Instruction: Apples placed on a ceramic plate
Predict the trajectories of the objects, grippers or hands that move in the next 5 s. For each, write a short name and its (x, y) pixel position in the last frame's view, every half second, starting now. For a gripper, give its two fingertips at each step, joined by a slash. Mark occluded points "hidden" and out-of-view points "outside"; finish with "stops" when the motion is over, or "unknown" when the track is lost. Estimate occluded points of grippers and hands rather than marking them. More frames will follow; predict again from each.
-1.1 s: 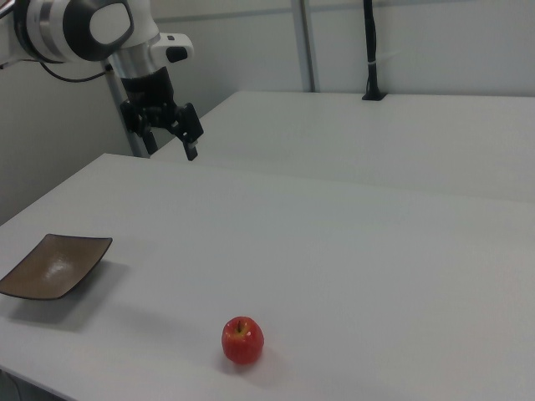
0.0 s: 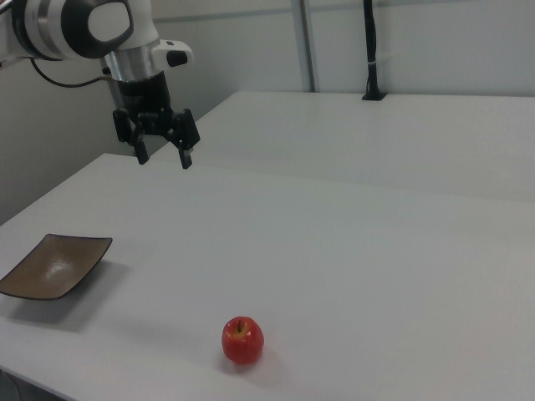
red apple: (242, 341) (242, 341) (242, 341) (242, 341) (242, 341) (242, 341) (241, 338) (224, 283) (207, 228) (136, 199) (65, 194)
gripper: (186, 167)/(147, 164) (206, 199)/(163, 195) (253, 276)/(211, 271) (263, 316)/(221, 312) (263, 342)/(220, 341) (262, 345)/(224, 346) (261, 346)/(227, 347) (263, 330)/(229, 331) (238, 246)/(203, 243) (152, 185)/(117, 184) (68, 193)/(35, 194)

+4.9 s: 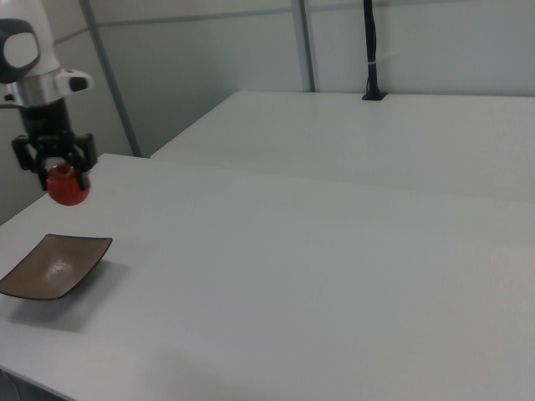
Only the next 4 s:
red apple: (68, 185) (59, 220) (50, 256) (53, 264) stops
gripper: (84, 189)/(50, 190) (63, 223)/(33, 222) (63, 260)/(35, 261) (65, 266)/(38, 268) (68, 265)/(34, 267) (63, 246)/(30, 248) (63, 177)/(33, 176) (146, 159)/(119, 148) (190, 161)/(154, 151)

